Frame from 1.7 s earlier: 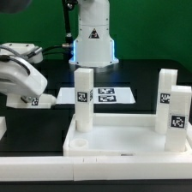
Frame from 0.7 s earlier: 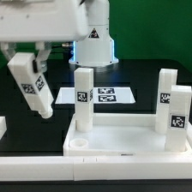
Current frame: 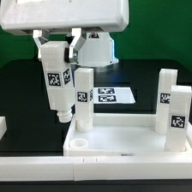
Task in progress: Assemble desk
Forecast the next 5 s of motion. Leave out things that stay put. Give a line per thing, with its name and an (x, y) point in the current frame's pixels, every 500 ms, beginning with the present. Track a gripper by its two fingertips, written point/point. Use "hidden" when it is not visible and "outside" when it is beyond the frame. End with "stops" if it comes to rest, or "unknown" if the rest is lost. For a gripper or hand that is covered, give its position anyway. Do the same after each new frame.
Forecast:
white desk leg: (58, 80) (70, 92) (77, 99) (77, 102) (77, 104) (78, 107) (81, 112) (82, 112) (82, 112) (83, 113) (84, 114)
gripper: (50, 61)/(66, 61) (70, 71)/(87, 71) (68, 81)/(85, 82) (71, 87)/(88, 89) (70, 86)/(87, 87) (69, 89)/(86, 90) (74, 94)/(91, 96) (74, 94)/(92, 96) (64, 93)/(103, 98) (63, 86)/(102, 89) (64, 93)/(101, 97)

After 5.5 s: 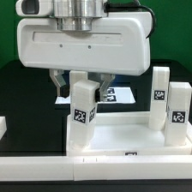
white desk leg: (84, 115) (82, 113) (85, 114) (85, 114) (85, 114) (85, 114) (85, 115) (82, 114) (80, 115) (77, 115) (77, 115)
white desk top with attached legs: (128, 135) (130, 136) (129, 136) (129, 136) (129, 136) (129, 136) (129, 136) (129, 136) (132, 137) stops
gripper: (65, 96)/(99, 100) (77, 97)/(90, 100) (91, 98)/(90, 103) (91, 96)/(100, 106) (79, 96)/(110, 103) (66, 95)/(108, 98) (78, 96)/(95, 98) (78, 95)/(81, 99) (80, 95)/(77, 99) (76, 93)/(85, 100) (62, 94)/(91, 100)

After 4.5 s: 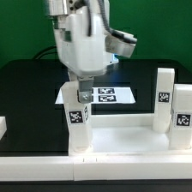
white desk leg: (77, 115) (77, 115) (77, 115) (78, 116) (84, 116) (82, 117) (81, 117) stops
gripper: (76, 93)/(85, 100) (62, 94)/(91, 100) (62, 93)/(92, 97) (70, 94)/(83, 97) (89, 96)/(87, 100) (96, 95)/(91, 102) (85, 96)/(102, 104) (68, 95)/(106, 100) (77, 96)/(94, 99) (89, 97)/(92, 102) (90, 97)/(90, 101)

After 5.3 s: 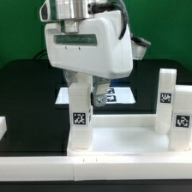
white desk leg: (80, 116) (80, 116) (82, 117) (85, 116) (80, 117) (76, 115) (75, 114) (76, 115) (81, 115) (79, 116) (78, 116)
white desk top with attached legs: (132, 138) (132, 138) (132, 138) (133, 137) (131, 138) (127, 136) (126, 136) (127, 136) (129, 135) stops
gripper: (78, 96)/(95, 103) (67, 96)/(101, 101) (67, 96)/(98, 98) (81, 96)/(91, 99) (82, 96)/(81, 100) (76, 98)/(96, 104) (65, 98)/(100, 101) (61, 97)/(91, 98) (75, 96)/(86, 100) (76, 96)/(78, 100) (83, 96)/(74, 100)

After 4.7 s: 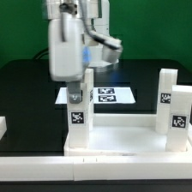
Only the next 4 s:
gripper: (78, 96)/(77, 101) (85, 98)/(75, 101) (79, 98)/(81, 104) (67, 98)/(93, 103) (67, 101)/(88, 104) (74, 100)/(79, 104) (79, 100)/(76, 105) (83, 100)/(74, 106) (83, 97)/(68, 106)

